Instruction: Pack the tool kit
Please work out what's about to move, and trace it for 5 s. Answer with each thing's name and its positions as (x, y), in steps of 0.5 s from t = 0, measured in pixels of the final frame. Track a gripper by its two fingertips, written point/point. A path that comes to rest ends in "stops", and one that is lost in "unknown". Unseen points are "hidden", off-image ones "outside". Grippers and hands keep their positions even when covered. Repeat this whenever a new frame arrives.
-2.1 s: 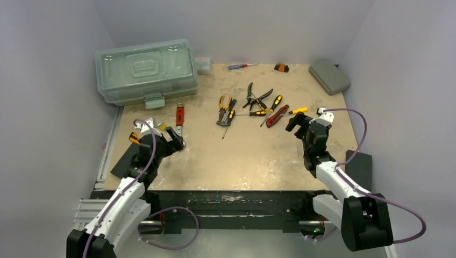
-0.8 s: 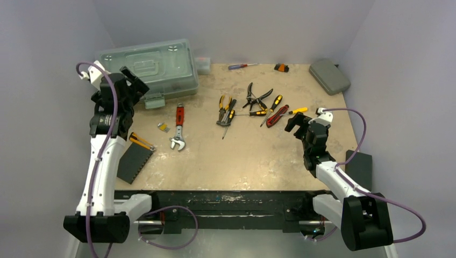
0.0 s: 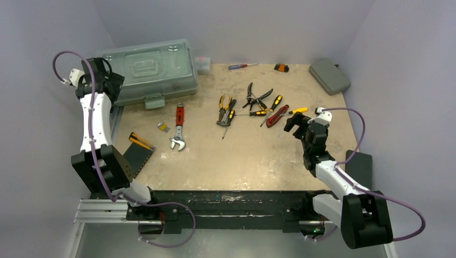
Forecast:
green toolbox with clear lid: (147, 73) (147, 73) (147, 73) (147, 73) (147, 73) (147, 73) (147, 73) (147, 73) (149, 73) (158, 75) (177, 77)
robot's left gripper: (113, 104)/(119, 84) (112, 102)/(113, 83) (123, 94)/(121, 80) (155, 105)/(156, 95) (126, 93)/(130, 75) (92, 53)/(103, 38) (89, 56)/(103, 41) (89, 66)/(100, 50) (97, 69)/(106, 54) (110, 77)/(116, 61) (141, 93)/(146, 77)

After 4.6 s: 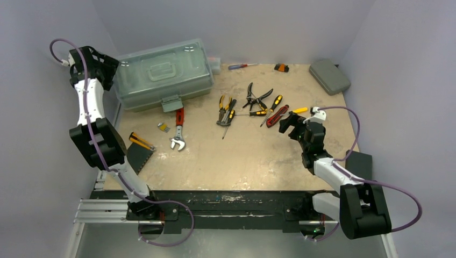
green toolbox with clear lid: (163, 76) (182, 78) (198, 80) (198, 80) (197, 82) (192, 88) (183, 93) (181, 93) (181, 93) (183, 93) (186, 94)
red-handled adjustable wrench: (179, 128) (182, 130) (185, 132) (185, 132) (187, 134) (200, 143) (204, 147) stops
black and yellow screwdriver: (229, 123) (228, 124) (228, 125) (228, 125) (229, 125) (233, 126) (237, 126) stops
small clear plastic case: (212, 66) hidden hidden hidden hidden (233, 66) stops
blue and red screwdriver: (242, 66) (250, 66) (256, 66) stops
robot's left gripper: (116, 81)/(122, 65) (153, 99)/(159, 83) (145, 93)/(154, 74) (142, 71)/(157, 58) (148, 83)/(162, 70) (154, 104)/(166, 89) (141, 102)/(158, 89) (158, 86)/(180, 81) (146, 91)/(166, 83) (158, 87)/(175, 79) (165, 85)/(176, 80)
robot's right gripper: (281, 121)/(297, 126) (280, 121)/(296, 127) (280, 122)/(296, 127) (278, 122)/(294, 127) (274, 123)/(289, 126) (273, 122)/(288, 126) (263, 120)/(279, 121) (262, 122)/(279, 123) (262, 123)/(278, 124) (236, 114)/(249, 114) (204, 101)/(215, 102)

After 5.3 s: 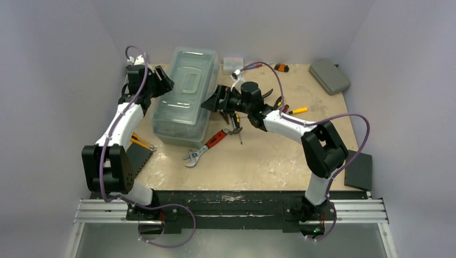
green toolbox with clear lid: (186, 97) (193, 106) (208, 110) (216, 111) (215, 110) (215, 111) (214, 111) stops
red-handled adjustable wrench: (205, 148) (219, 155) (236, 160) (246, 162) stops
small black-handled hammer: (232, 120) (236, 122) (245, 125) (251, 127) (252, 128) stops
black and yellow screwdriver: (239, 128) (242, 129) (250, 131) (256, 131) stops
robot's left gripper: (165, 90)/(175, 86) (170, 111)/(181, 106) (184, 114)/(195, 109) (194, 120)/(207, 113) (192, 115)/(198, 111) (191, 113)/(197, 110) (190, 113)/(196, 110) (188, 116)/(193, 112) (188, 117)/(192, 114) (188, 117)/(192, 113) (184, 122)/(193, 115)
robot's right gripper: (201, 106)/(213, 107) (205, 118)/(217, 119) (218, 119)/(232, 121) (229, 117)/(243, 119) (221, 115)/(237, 115) (235, 103)/(250, 105) (238, 102)/(247, 108) (237, 102)/(243, 108) (238, 102)/(244, 109) (238, 102)/(243, 109) (239, 97)/(240, 104)

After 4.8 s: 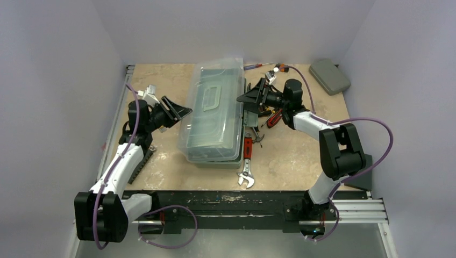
robot's left gripper: (187, 117)/(192, 113) (176, 129)/(192, 121) (178, 123)/(199, 122) (188, 110)/(212, 118) (206, 114)/(228, 130) (208, 114)/(227, 130) (208, 116)/(227, 129) (200, 113)/(218, 125) stops
robot's right gripper: (238, 99)/(240, 106) (238, 97)/(238, 104) (235, 98)/(236, 105) (227, 97)/(227, 103) (219, 96)/(220, 102) (219, 95)/(219, 102) (219, 95)/(219, 101) (220, 96)/(219, 102) (229, 95)/(229, 102) (236, 97)/(241, 103) (243, 118)/(257, 118)

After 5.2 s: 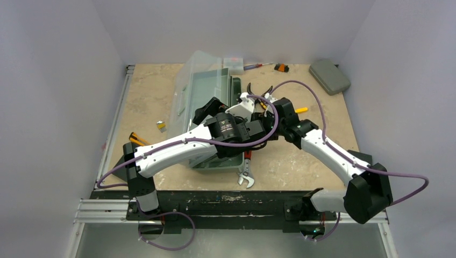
green toolbox with clear lid: (208, 114) (208, 114) (208, 114) (209, 113) (207, 114) (191, 120) (182, 123) (179, 123) (178, 122) (177, 116) (179, 109)
robot's left gripper: (197, 111)/(216, 122) (197, 110)/(217, 121) (197, 109)/(217, 120) (197, 109)/(217, 119) (174, 106)/(197, 114) (138, 127)/(164, 129) (137, 126)/(164, 126) (117, 126)/(142, 117) (118, 124)/(133, 115) (130, 111)/(130, 111) (132, 96)/(137, 92)
robot's right gripper: (245, 136)/(257, 136) (245, 138)/(257, 138) (239, 137)/(251, 136) (245, 141)/(245, 141) (243, 140)/(243, 140) (240, 138)/(240, 138) (236, 138)/(236, 138) (233, 137)/(233, 138) (232, 137)/(233, 137) (230, 130)/(230, 130) (230, 121)/(233, 123)

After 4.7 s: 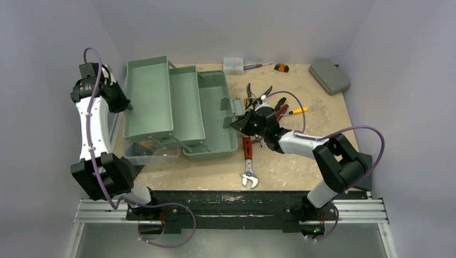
small black-handled hammer: (254, 130) (254, 130) (254, 130) (254, 130) (257, 128) (258, 122) (256, 116) (222, 116) (215, 121) stops
robot's left gripper: (131, 107)/(132, 107) (126, 97)/(142, 86) (147, 87)/(172, 84) (192, 114)/(215, 120) (176, 115)/(201, 119) (205, 123)/(225, 127) (233, 119)/(249, 121) (199, 106)/(218, 108) (164, 119)/(187, 121) (154, 128)/(178, 133) (169, 133)/(189, 143)
robot's right gripper: (231, 125)/(232, 125) (231, 119)/(237, 121) (252, 116)/(265, 117) (251, 129)/(261, 128) (256, 133)/(257, 133) (262, 127)/(263, 127) (258, 122)/(258, 122) (229, 123)/(229, 123) (213, 123)/(215, 123) (220, 116)/(227, 115) (256, 118)/(265, 118)

